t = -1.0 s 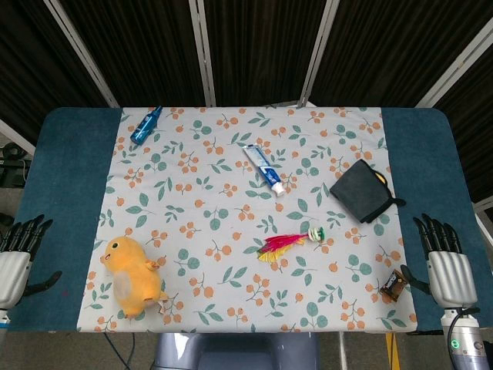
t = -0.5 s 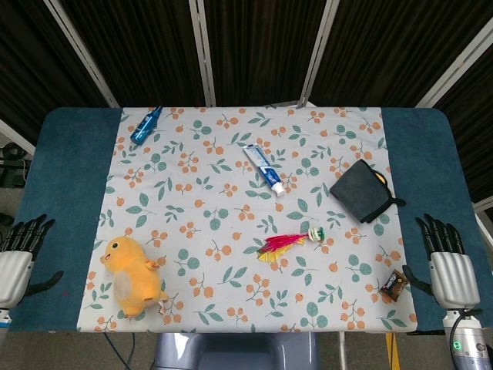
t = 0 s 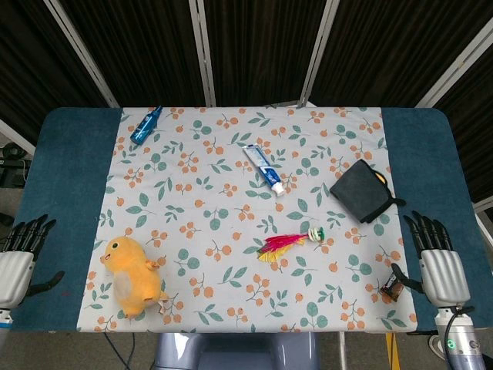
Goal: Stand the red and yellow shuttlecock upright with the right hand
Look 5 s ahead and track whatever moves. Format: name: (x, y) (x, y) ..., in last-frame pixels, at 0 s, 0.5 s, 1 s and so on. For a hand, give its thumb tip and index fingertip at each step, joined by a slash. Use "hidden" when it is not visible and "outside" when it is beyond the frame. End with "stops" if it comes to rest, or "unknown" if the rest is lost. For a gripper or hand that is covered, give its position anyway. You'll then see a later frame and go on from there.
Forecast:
right robot hand: (393, 264)/(404, 216) (327, 261)/(324, 231) (290, 261)/(289, 243) (278, 259)/(278, 246) (274, 256)/(275, 246) (273, 251)/(273, 241) (269, 251)/(270, 243) (268, 250)/(268, 245) (267, 249)/(268, 246) (268, 244)/(268, 241) (271, 233)/(271, 230)

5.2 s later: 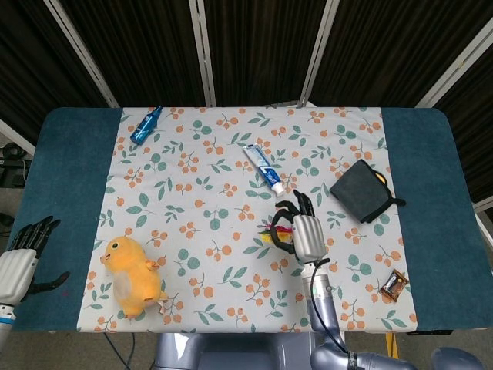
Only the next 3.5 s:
red and yellow shuttlecock: (288, 234) (284, 219) (299, 221) (312, 220) (318, 219) (327, 224) stops
right robot hand: (273, 228)/(273, 225) (299, 214)/(300, 209) (310, 213)/(311, 209) (321, 215)/(322, 211) (330, 216)/(331, 211) (347, 220)/(353, 199) (378, 235)/(388, 202) (411, 252)/(425, 210)

